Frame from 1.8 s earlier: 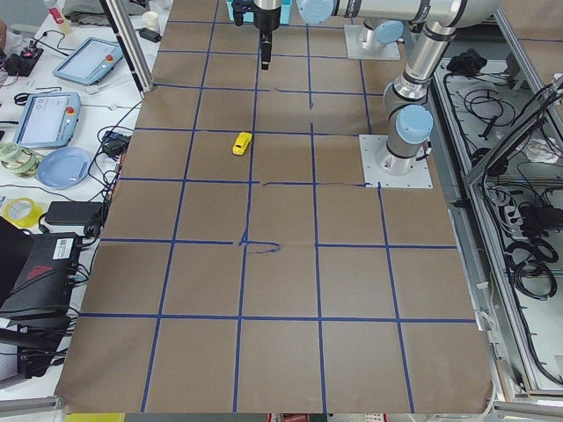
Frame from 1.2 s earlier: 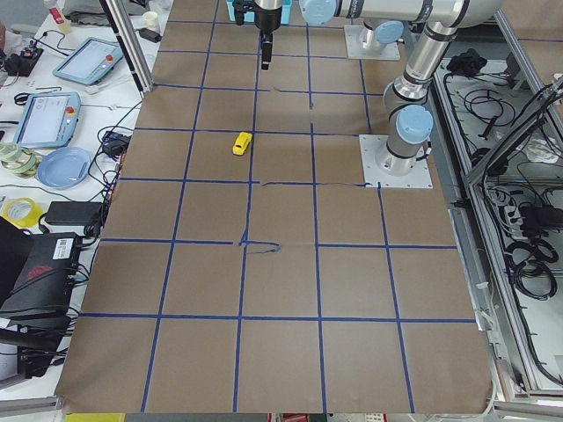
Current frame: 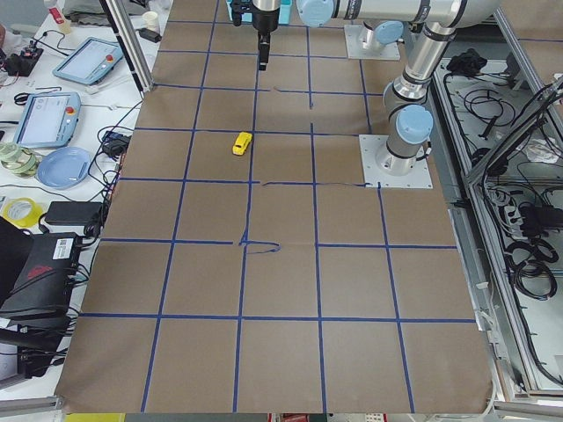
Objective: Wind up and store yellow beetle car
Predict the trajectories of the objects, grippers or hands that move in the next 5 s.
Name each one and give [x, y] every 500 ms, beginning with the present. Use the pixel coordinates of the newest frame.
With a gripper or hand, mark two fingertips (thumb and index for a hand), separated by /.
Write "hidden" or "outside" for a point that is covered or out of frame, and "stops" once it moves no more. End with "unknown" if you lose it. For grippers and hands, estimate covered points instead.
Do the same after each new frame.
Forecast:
robot's left gripper: [262, 71]/[262, 53] [262, 72]/[262, 54] [262, 72]/[262, 54] [260, 72]/[261, 54] [254, 76]/[260, 59] [241, 96]/[257, 83] [237, 117]/[260, 112] [232, 128]/[254, 130] [228, 135]/[247, 139] [231, 138]/[250, 142] [233, 140]/[249, 144]

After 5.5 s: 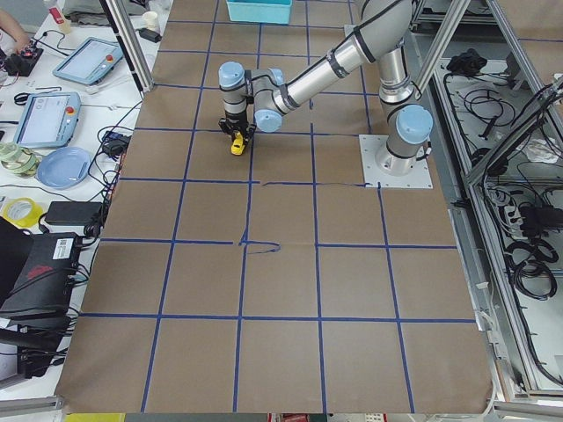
yellow beetle toy car: [238, 143] [237, 143] [236, 143] [236, 144] [236, 148] [236, 154] [236, 162] [236, 171] [239, 157] [243, 142] hidden
person's hand: [14, 50]/[18, 54] [18, 48]/[23, 51] [22, 45]/[27, 49] stops
robot's left gripper: [235, 142]/[245, 144] [231, 139]/[241, 140] [232, 141]/[242, 141] [233, 142]/[243, 142] [233, 145]/[243, 146] [233, 154]/[243, 154] [232, 161]/[243, 161] [232, 170]/[242, 170] [232, 173]/[243, 174] [226, 171]/[247, 172] [224, 164]/[245, 163]

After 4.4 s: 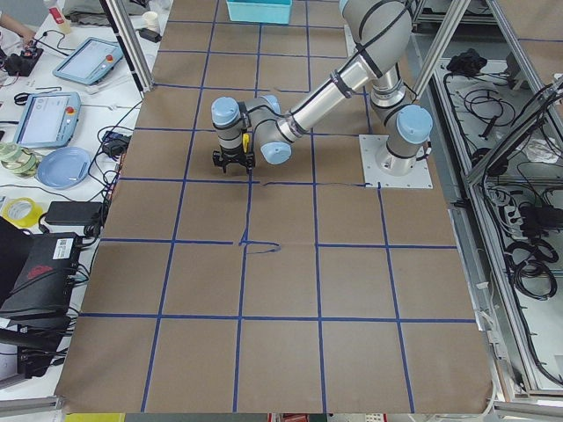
yellow beetle toy car: [243, 142] hidden hidden hidden hidden [259, 29] stops
robot's left gripper: [226, 171]/[247, 172] [225, 167]/[246, 166] [223, 131]/[244, 125] [232, 94]/[248, 81] [246, 71]/[256, 55] [261, 63]/[264, 46] stops
robot's right gripper: outside outside outside outside outside outside [270, 14]/[270, 3] [268, 33]/[269, 24] [275, 38]/[265, 30] [275, 37]/[258, 33] [275, 23]/[257, 22]

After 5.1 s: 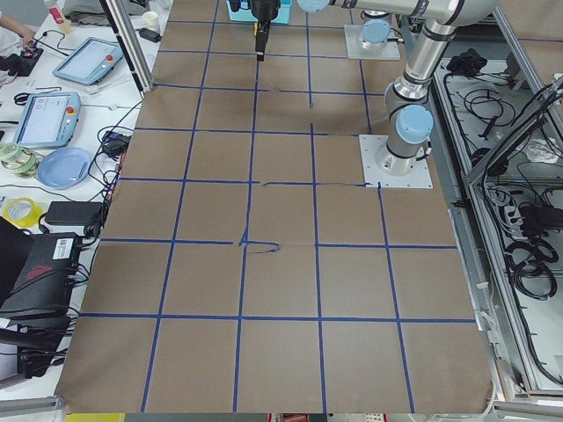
robot's right gripper: [275, 19]/[258, 18] [279, 16]/[262, 16] [274, 21]/[257, 19] [273, 27]/[256, 26] [272, 30]/[256, 29] [267, 32]/[259, 31] [255, 26]/[247, 25] [250, 2]/[241, 0] outside outside outside

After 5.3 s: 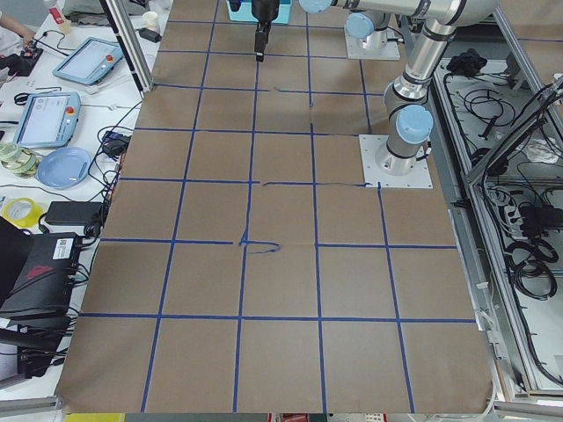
robot's right gripper: outside [272, 6]/[264, 6] [272, 7]/[264, 7] [276, 5]/[260, 4] [275, 2]/[259, 1] outside outside outside outside outside outside

